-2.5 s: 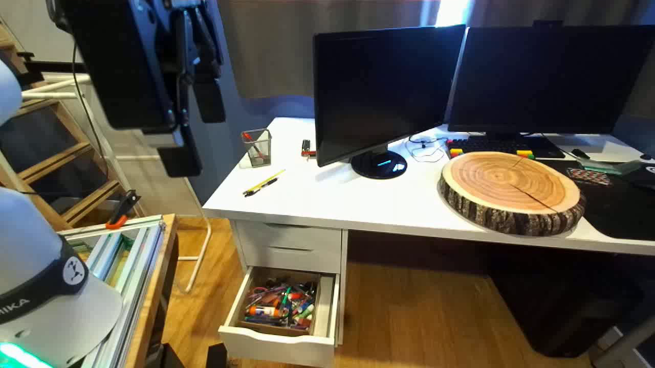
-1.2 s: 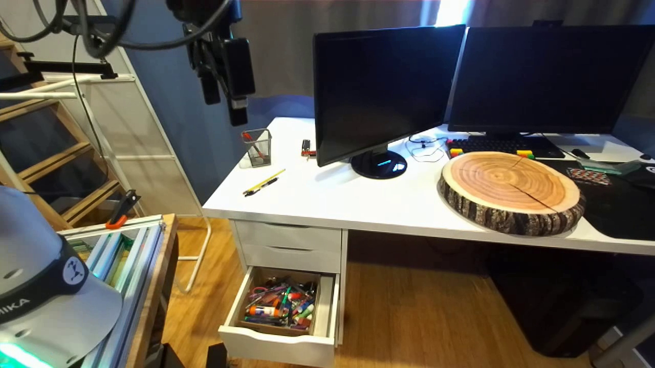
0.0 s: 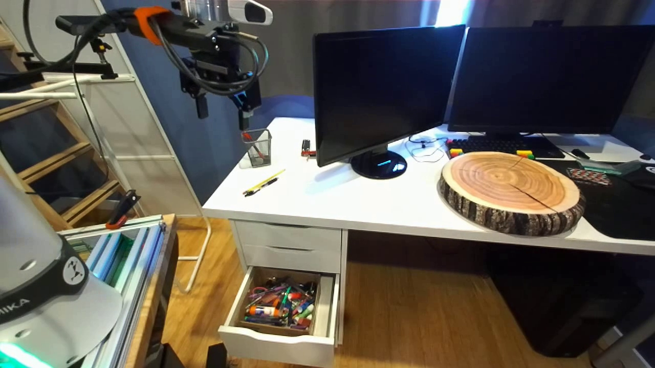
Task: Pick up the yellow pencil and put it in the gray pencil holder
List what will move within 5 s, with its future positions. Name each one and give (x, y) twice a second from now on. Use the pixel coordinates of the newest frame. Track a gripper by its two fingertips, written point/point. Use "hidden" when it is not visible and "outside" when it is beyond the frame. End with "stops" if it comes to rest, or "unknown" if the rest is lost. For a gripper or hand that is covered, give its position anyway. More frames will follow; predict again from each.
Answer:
gripper: (245, 128)/(208, 118) (236, 124)/(201, 117) (246, 132)/(215, 125) (247, 133)/(217, 126) (259, 140)/(230, 138) (271, 152)/(244, 152) (277, 160)/(252, 159) (280, 165)/(257, 164) (282, 169)/(265, 168) (276, 171)/(271, 171) (275, 171)/(273, 171)

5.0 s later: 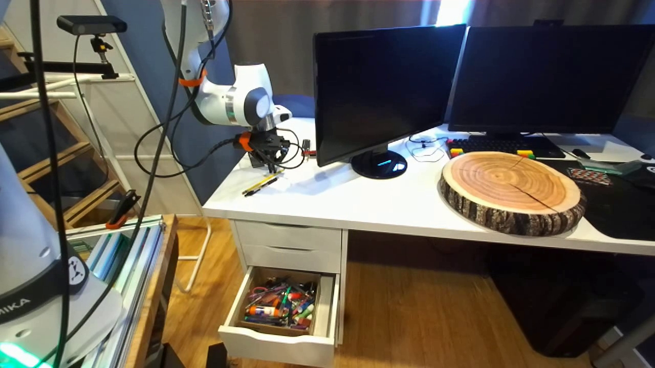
yellow pencil: (264, 182) (264, 182) (264, 182) (263, 183) (266, 178) (252, 155) (252, 141) (248, 108) (246, 98) hidden hidden
black pen: (261, 187) (261, 187) (261, 187) (261, 188) (279, 188) stops
gripper: (275, 171)/(273, 171) (282, 170)/(266, 169) (284, 173)/(265, 172) (278, 173)/(271, 173) (274, 166)/(272, 166) (260, 141)/(258, 141) (259, 128)/(257, 128) (253, 88)/(250, 89) (244, 75)/(242, 75) (246, 85)/(243, 85) (248, 95)/(246, 95)

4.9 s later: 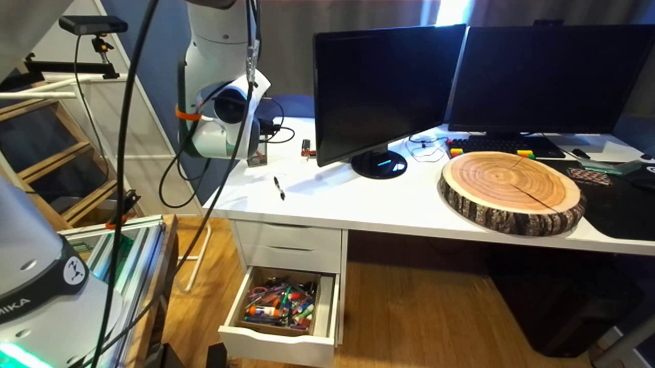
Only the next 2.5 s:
gripper: (248, 94)/(245, 94) (253, 102)/(248, 102) (260, 101)/(242, 101) (263, 95)/(236, 94) (251, 99)/(223, 96) (243, 99)/(215, 93)

